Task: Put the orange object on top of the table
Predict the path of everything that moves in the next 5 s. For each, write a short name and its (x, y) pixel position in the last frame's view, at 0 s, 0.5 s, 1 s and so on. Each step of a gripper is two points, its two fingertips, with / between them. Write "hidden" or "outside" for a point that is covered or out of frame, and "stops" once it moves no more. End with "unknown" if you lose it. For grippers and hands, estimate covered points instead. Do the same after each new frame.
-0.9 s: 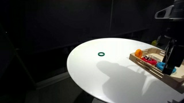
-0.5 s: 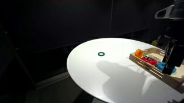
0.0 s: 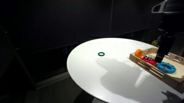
orange ring: (139, 54) (139, 54) (139, 54) (139, 54) (139, 54) (139, 54) (139, 54) (138, 53) (138, 52) (137, 45) (134, 44)
black robot gripper: (157, 62)/(158, 55) (146, 52)/(148, 48) (141, 52)/(143, 49) (140, 53)/(142, 49) (138, 50)/(139, 47) (139, 52)/(139, 49) (140, 54)/(139, 50) (139, 54)/(138, 52) (139, 51)/(138, 50) (138, 44)/(138, 42) (134, 43)/(135, 41)

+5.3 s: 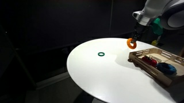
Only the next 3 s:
orange ring: (132, 43) (127, 51) (129, 62) (132, 70) (130, 70) stops
black robot gripper: (132, 43)/(133, 41) (127, 50)/(127, 48) (131, 59)/(131, 56) (138, 61)/(138, 57) (142, 54)/(143, 49) (146, 46)/(147, 42) (149, 40)/(151, 37)

